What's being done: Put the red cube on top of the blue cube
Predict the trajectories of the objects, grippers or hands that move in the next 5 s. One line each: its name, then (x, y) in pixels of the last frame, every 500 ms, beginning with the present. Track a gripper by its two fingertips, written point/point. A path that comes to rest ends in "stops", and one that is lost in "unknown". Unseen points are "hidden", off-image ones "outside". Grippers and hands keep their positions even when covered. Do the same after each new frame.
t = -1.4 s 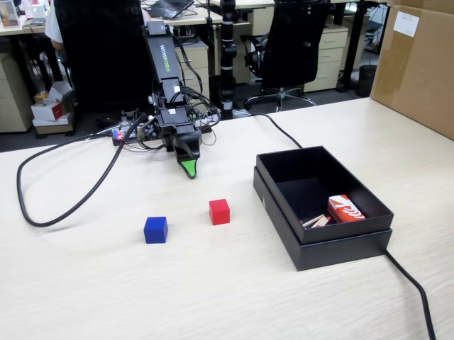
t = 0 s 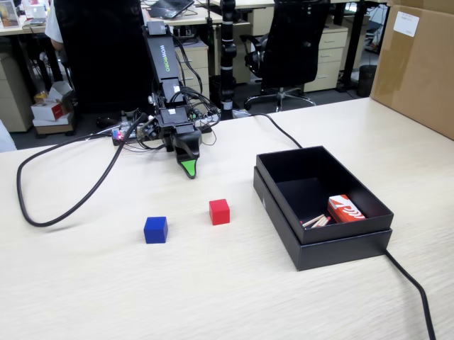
red cube: (220, 212) (220, 212) (220, 212) (220, 212) (220, 212) (220, 212) (220, 212) (216, 208) (188, 184) (167, 176) (159, 191)
black robot gripper: (192, 178)/(194, 158) (191, 177)/(195, 161) (195, 158)/(201, 153) (204, 169)/(214, 172) (214, 200)/(221, 212) (216, 209)/(223, 224) (216, 210)/(220, 226) (215, 209)/(215, 222) (187, 186)/(184, 198) (168, 177)/(162, 189) (160, 191)/(151, 204)

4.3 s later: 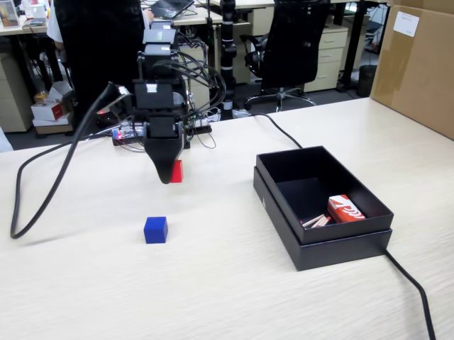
red cube: (171, 170) (162, 185) (154, 200) (152, 205) (152, 208) (154, 209) (154, 212) stops
black robot gripper: (171, 171)/(166, 183) (163, 186)/(155, 198) (155, 200)/(145, 213) (154, 204)/(142, 218) (154, 206)/(142, 220) (156, 207)/(145, 221) (154, 206)/(140, 221) (157, 201)/(142, 212) (175, 186)/(170, 186) (194, 174)/(198, 168) (192, 178)/(194, 162)

